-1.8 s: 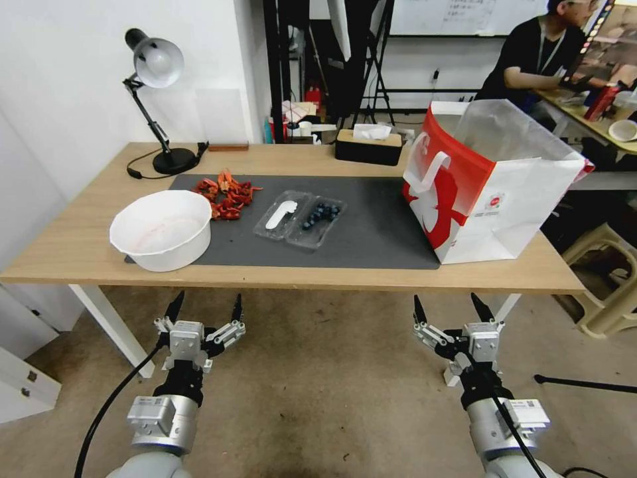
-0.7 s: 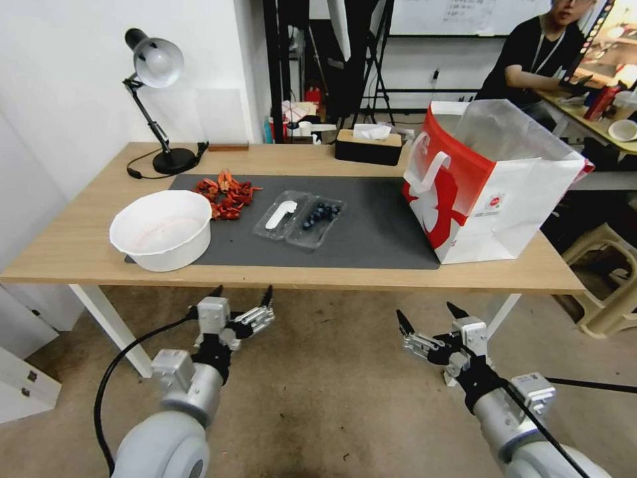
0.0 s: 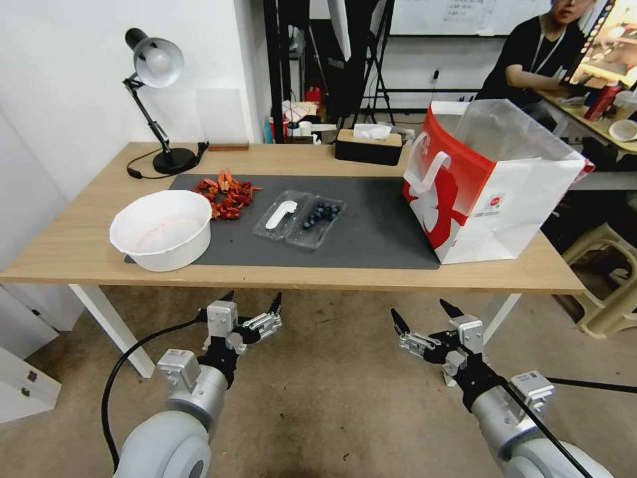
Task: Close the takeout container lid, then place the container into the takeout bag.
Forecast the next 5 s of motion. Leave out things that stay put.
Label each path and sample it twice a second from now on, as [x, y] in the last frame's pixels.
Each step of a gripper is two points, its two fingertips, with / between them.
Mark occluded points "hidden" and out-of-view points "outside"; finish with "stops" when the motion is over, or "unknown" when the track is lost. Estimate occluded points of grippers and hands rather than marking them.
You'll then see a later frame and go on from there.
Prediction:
robot's left gripper: [235, 293]/[280, 295] [230, 297]/[276, 298] [227, 301]/[273, 301] [222, 303]/[267, 302] [219, 307]/[265, 305] stops
robot's right gripper: [440, 300]/[393, 310] [422, 264]/[380, 273] [384, 232]/[347, 237] [367, 224]/[328, 228] [353, 222]/[314, 226] [344, 228]/[306, 230] [349, 234]/[311, 236] [357, 235]/[319, 236] [371, 234]/[333, 234] [384, 233]/[345, 233] [391, 231]/[352, 231]

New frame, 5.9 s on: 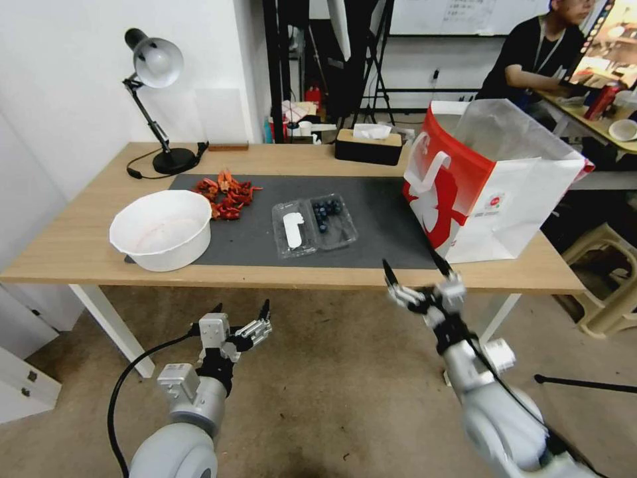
robot's left gripper: [223, 305]/[268, 301] [228, 306]/[272, 302] [244, 291]/[283, 279] [290, 274]/[312, 246] [317, 254]/[339, 225] [321, 255]/[343, 226] [314, 256]/[335, 228] [311, 258]/[332, 229] [307, 255]/[327, 226] [303, 253]/[322, 224] [302, 235]/[324, 209]
robot's right gripper: [429, 248]/[384, 259] [439, 306]/[392, 314] [438, 304]/[391, 312] [428, 300]/[383, 309] [428, 306]/[383, 314] [429, 305]/[384, 314] [430, 304]/[385, 312] [431, 305]/[385, 314] [430, 307]/[385, 315] stops

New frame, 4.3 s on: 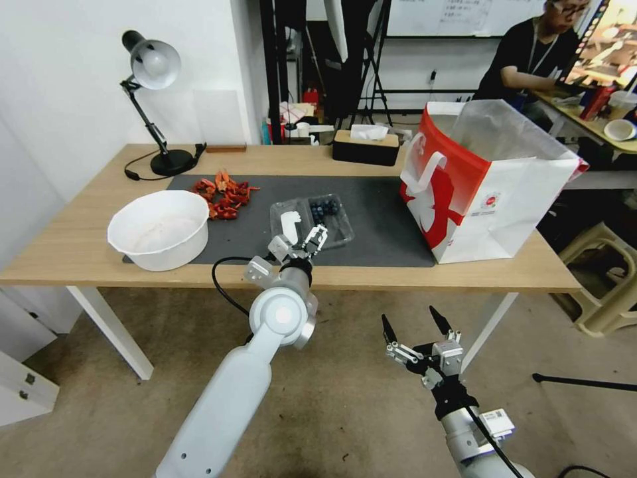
clear plastic clamshell container with blueberries: [312, 224] [314, 218] [323, 216] [329, 216] stops
robot's left gripper: [304, 255]/[324, 225] [300, 242]/[320, 215] [309, 224]/[333, 201] [326, 219]/[348, 194] [341, 215]/[359, 188] [348, 228]/[358, 218] [344, 229]/[344, 229] stops
robot's right gripper: [430, 307]/[384, 316] [428, 310]/[382, 319] [430, 311]/[383, 321] [431, 312]/[384, 321] [431, 313]/[384, 322] [428, 306]/[383, 315] [428, 271]/[390, 272] [402, 218]/[385, 196] [375, 213]/[353, 193] [363, 221]/[336, 205] [354, 225]/[329, 211]

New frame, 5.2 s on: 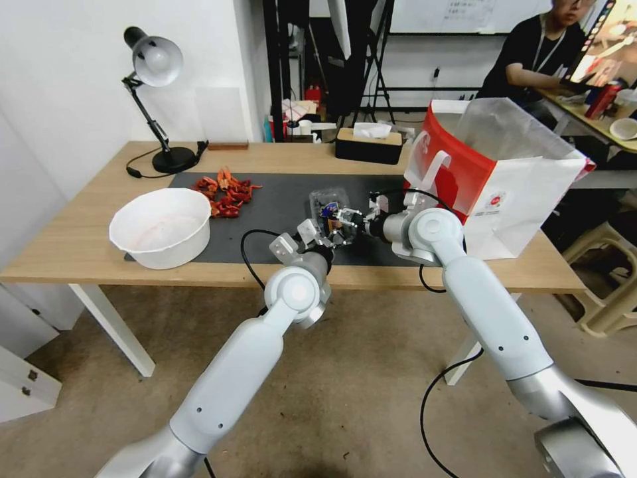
clear plastic clamshell container with blueberries: [332, 217] [329, 218] [334, 216] [339, 213] [346, 198] [377, 139] [465, 116] [518, 103] hidden hidden hidden
robot's left gripper: [343, 230]/[343, 229] [339, 227]/[339, 227] [285, 233]/[285, 233] [228, 253]/[249, 254] [194, 299]/[239, 298] [194, 305]/[240, 303] [199, 305]/[244, 302] [203, 304]/[248, 301] [202, 304]/[247, 301] [202, 299]/[247, 297] [204, 294]/[249, 292]
robot's right gripper: [349, 225]/[330, 215] [343, 223]/[338, 220] [342, 216]/[342, 216] [353, 216]/[353, 216] [352, 212]/[352, 212] [396, 122]/[396, 121] [543, 86]/[543, 86] [529, 123]/[519, 117] [534, 118]/[499, 104] [474, 169]/[428, 179] [470, 280]/[423, 286]

